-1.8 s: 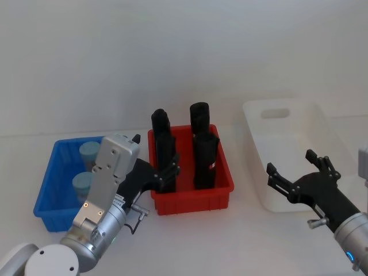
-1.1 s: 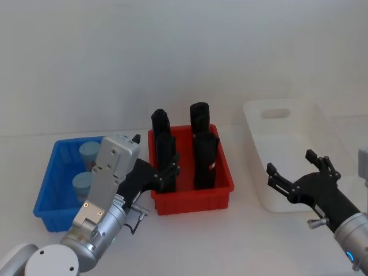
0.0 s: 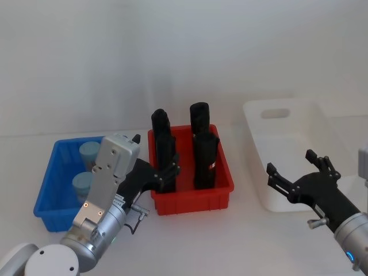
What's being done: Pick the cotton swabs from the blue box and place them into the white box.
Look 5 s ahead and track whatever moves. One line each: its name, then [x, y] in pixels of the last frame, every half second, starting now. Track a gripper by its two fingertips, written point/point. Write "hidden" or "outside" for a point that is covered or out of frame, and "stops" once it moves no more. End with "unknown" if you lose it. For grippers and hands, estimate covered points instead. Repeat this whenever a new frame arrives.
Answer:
cotton swab jar with blue lid: [87, 189] hidden hidden [87, 189] [87, 189] [87, 189] [87, 189] [87, 185] [90, 170] [105, 150] [133, 146]
robot's left gripper: [138, 140]/[175, 157] [129, 140]/[166, 157] [102, 150]/[137, 161] [75, 164]/[110, 172] [65, 172]/[99, 179] [65, 174]/[98, 181] [73, 176]/[98, 181] [74, 175]/[95, 179] [74, 153]/[96, 159] [92, 131]/[114, 141] [121, 123]/[141, 137]

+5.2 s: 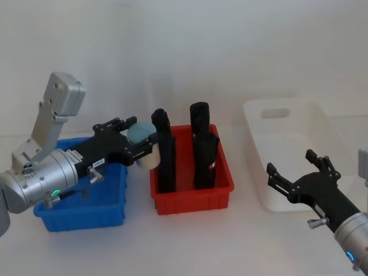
cotton swab jar with blue lid: [144, 145] [162, 147] [167, 148] [168, 148] [168, 148] [168, 148] [168, 148] [168, 148] [167, 147] [178, 143] [216, 134]
robot's left gripper: [133, 123]/[152, 137] [153, 124]/[171, 139] [158, 124]/[176, 140] [160, 124]/[177, 140] [160, 124]/[178, 140] [160, 124]/[178, 140] [160, 124]/[178, 140] [160, 124]/[177, 140] [157, 121]/[181, 143] stops
robot's right gripper: [269, 167]/[307, 153] [269, 167]/[307, 153] [253, 173]/[289, 155] [216, 183]/[247, 157] [186, 180]/[215, 150] [167, 175]/[194, 144] [156, 171]/[181, 141] [153, 162]/[170, 142] [151, 160]/[167, 141] [158, 157]/[175, 138] [197, 144]/[217, 128]

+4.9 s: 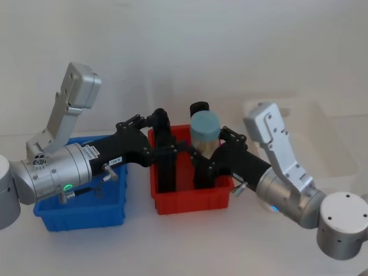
cotton swab jar with blue lid: [205, 136] [257, 127] [293, 123] [297, 130] [283, 160] [279, 174] stops
robot's left gripper: [155, 121]/[181, 145] [155, 121]/[181, 145] [155, 121]/[181, 144] [155, 121]/[181, 144] [155, 121]/[181, 144] [155, 121]/[181, 144] [155, 121]/[181, 144] [155, 121]/[181, 144] [155, 122]/[181, 145] [152, 127]/[182, 150] [147, 132]/[180, 153]
robot's right gripper: [187, 147]/[206, 130] [239, 133]/[261, 121] [277, 129]/[299, 121] [279, 138]/[300, 131] [272, 149]/[294, 140] [268, 150]/[297, 139] [273, 133]/[305, 122] [281, 120]/[315, 109] [281, 121]/[316, 110] [278, 137]/[313, 125] [273, 156]/[309, 143]

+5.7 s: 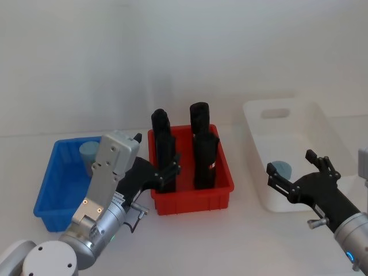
black garbage bag roll: [205, 160] [205, 160] [205, 160] [205, 160] [205, 160] [205, 160] [205, 160] [205, 160] [204, 155] [210, 134] [231, 118]
robot's right gripper: [269, 167]/[307, 153] [269, 167]/[307, 153] [269, 167]/[306, 153] [260, 166]/[296, 151] [236, 164]/[267, 146] [210, 164]/[236, 145] [196, 163]/[220, 144] [189, 160]/[206, 146] [189, 150]/[200, 141] [196, 126]/[207, 118] [218, 108]/[230, 101]

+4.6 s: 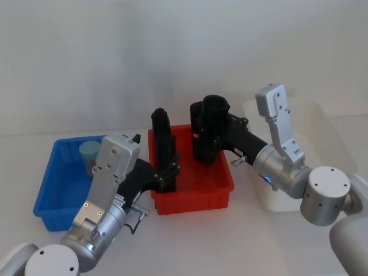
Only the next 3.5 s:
black garbage bag roll: [211, 129] [238, 117] [277, 113] [312, 121] [326, 145] [325, 174] stops
robot's right gripper: [200, 122]/[211, 114] [224, 106]/[236, 99] [266, 103]/[280, 98] [305, 109]/[320, 106] [314, 117]/[337, 112] [308, 121]/[346, 114] stops

